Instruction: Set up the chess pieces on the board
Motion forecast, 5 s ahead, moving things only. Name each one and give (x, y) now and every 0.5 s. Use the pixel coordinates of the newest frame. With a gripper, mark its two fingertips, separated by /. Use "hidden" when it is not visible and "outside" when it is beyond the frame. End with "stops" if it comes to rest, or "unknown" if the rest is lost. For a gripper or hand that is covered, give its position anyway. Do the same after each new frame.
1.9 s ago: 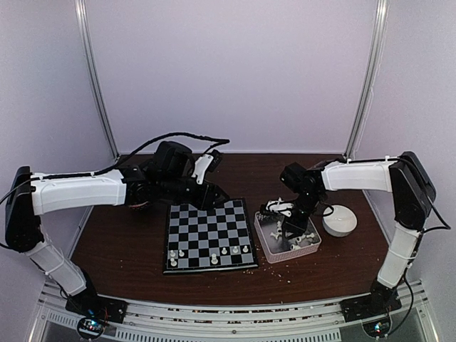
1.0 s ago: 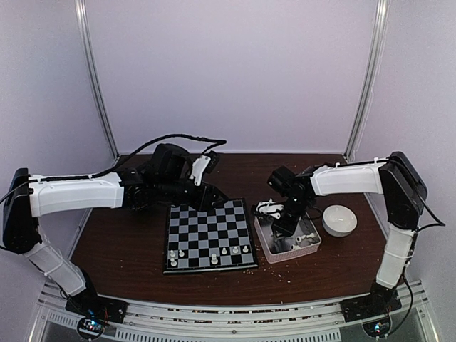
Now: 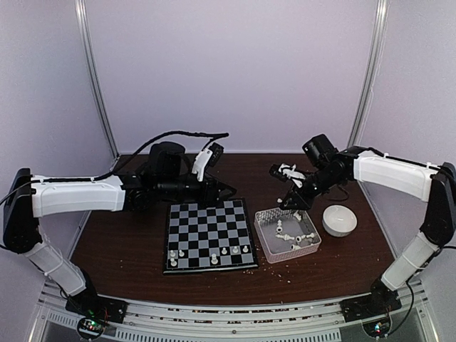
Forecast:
white chess rook: (281, 201) (276, 198) (275, 200) (275, 201) (275, 201) (272, 204) (253, 211) hidden hidden hidden hidden
robot's left gripper: (228, 187)/(235, 192) (265, 180)/(266, 187) (277, 186)/(276, 194) (278, 198)/(277, 202) (277, 200)/(277, 201) (269, 203)/(269, 204) (251, 214)/(251, 216) (246, 245)/(246, 247) (247, 251)/(247, 253) (248, 254)/(248, 256) (248, 255)/(248, 257)
robot's right gripper: (280, 208)/(282, 205) (278, 203)/(277, 200) (277, 208)/(276, 205) (277, 207)/(276, 203) (277, 207)/(276, 204) (288, 212)/(289, 201) (297, 209)/(301, 199) (296, 209)/(300, 200) (296, 211)/(299, 203) stops

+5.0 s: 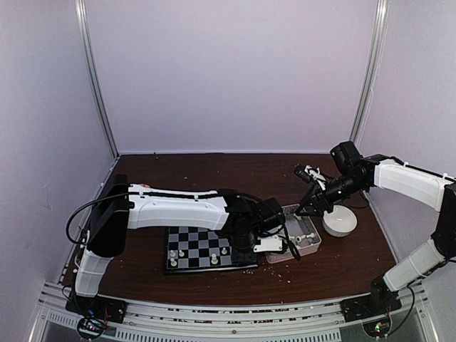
white chess bishop: (285, 237) (285, 237) (285, 237) (285, 237) (285, 237) (284, 235) (284, 229) (286, 207) (285, 207) (284, 208) (277, 210)
robot's left gripper: (248, 255)/(248, 257) (248, 252)/(248, 259) (248, 216)/(249, 226) (233, 188)/(240, 196) (237, 185)/(244, 190) (237, 186)/(245, 192) (240, 180)/(248, 186) (268, 195)/(271, 200) (277, 199)/(279, 203) (279, 206)/(280, 208) (277, 207)/(277, 207)
robot's right gripper: (296, 213)/(300, 204) (296, 214)/(300, 205) (299, 212)/(303, 204) (293, 236)/(296, 228) (293, 243)/(295, 236) (291, 241)/(292, 238) (290, 231)/(291, 230) (292, 213)/(293, 212) (291, 214)/(291, 212) stops

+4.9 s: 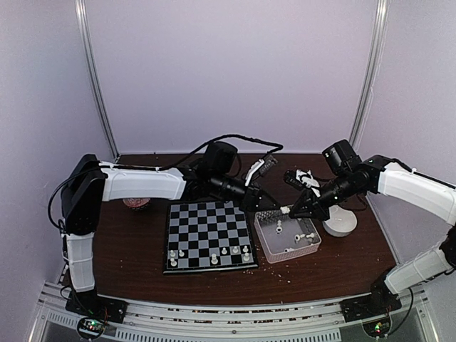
white chess bishop: (284, 209) (233, 211) (213, 233) (196, 256) (195, 260) stops
white chess pawn: (298, 217) (287, 217) (286, 218) (286, 219) (286, 219) (286, 219) (286, 219) (286, 221) (287, 220) (273, 221) (271, 229)
robot's left gripper: (278, 207)/(279, 207) (232, 207)/(232, 208) (193, 248)/(194, 249) (193, 260)/(194, 260) (196, 260)/(197, 261) (196, 259)/(197, 260) (196, 259)/(196, 260) (194, 259)/(195, 260) (190, 250)/(194, 259) (232, 198)/(233, 214) (263, 217)/(260, 235)
robot's right gripper: (290, 215)/(290, 214) (289, 221)/(289, 220) (288, 223)/(289, 222) (288, 223)/(289, 222) (288, 224)/(289, 223) (289, 224)/(289, 223) (289, 224)/(289, 223) (289, 225)/(289, 224) (289, 226)/(290, 225) (277, 225)/(276, 224) (273, 238)/(272, 236)

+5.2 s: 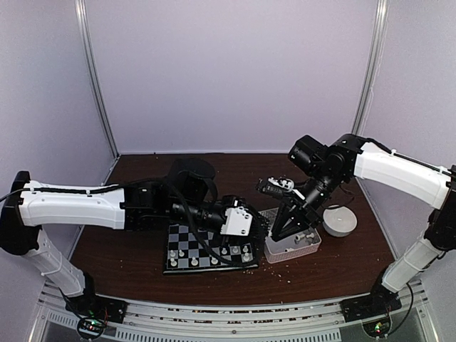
white chess pawn: (270, 234) hidden hidden (250, 175) (250, 161) (251, 162) (251, 165) (250, 167) (244, 188) (229, 221) (216, 241)
robot's left gripper: (268, 223)/(264, 239) (271, 231)/(269, 239) (269, 219)/(269, 223) (248, 166)/(250, 168) (248, 159)/(250, 161) (249, 163)/(251, 165) (250, 165)/(252, 168) (251, 168)/(253, 170) (218, 173)/(228, 183) (154, 162)/(171, 168) (153, 168)/(170, 173)
robot's right gripper: (273, 239)/(272, 238) (273, 239)/(272, 238) (282, 227)/(276, 220) (272, 144)/(271, 143) (257, 159)/(254, 158) (257, 163)/(254, 162) (256, 164)/(254, 163) (254, 168)/(254, 168) (251, 171)/(251, 170) (234, 232)/(234, 230) (211, 238)/(211, 237)

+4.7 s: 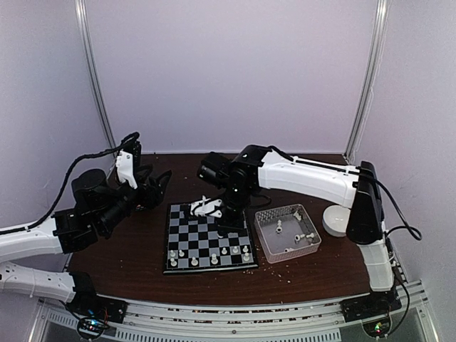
white chess pawn: (220, 235) (212, 246) (213, 252) stops
white chess queen: (279, 227) (279, 227) (279, 227) (279, 227) (279, 227) (279, 227) (276, 226) (272, 225) (271, 223) (271, 224) (275, 221)
robot's left gripper: (153, 166)/(170, 171) (152, 169)/(169, 173) (153, 170)/(169, 174) (153, 171)/(169, 175) (156, 173)/(172, 177) (171, 168)/(191, 173) (178, 170)/(196, 174) (177, 171)/(195, 175) (178, 173)/(196, 177) stops
robot's right gripper: (221, 234)/(221, 233) (212, 246)/(212, 244) (214, 250)/(214, 249) (215, 252)/(214, 248) (215, 237)/(215, 230) (282, 213)/(285, 206) (276, 226)/(282, 221) (273, 224)/(280, 219) (269, 226)/(273, 223) (271, 228)/(276, 224) (276, 228)/(280, 224)

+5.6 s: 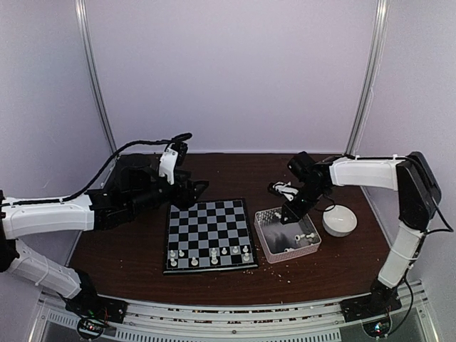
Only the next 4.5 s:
white chess queen: (279, 217) (271, 206) (268, 211) (267, 211) (255, 212) (232, 221) (214, 240) (204, 254) (204, 257) (204, 259)
robot's left gripper: (191, 175)/(207, 183) (247, 185)/(250, 192) (264, 200)/(265, 205) (264, 210)/(265, 212) (259, 213)/(260, 214) (209, 224)/(210, 226) (199, 248)/(201, 251) (204, 253)/(205, 256) (205, 258)/(205, 261) (204, 258)/(205, 261)
robot's right gripper: (282, 222)/(285, 220) (275, 214)/(276, 211) (270, 218)/(270, 214) (269, 217)/(269, 213) (275, 223)/(275, 212) (291, 230)/(292, 219) stops

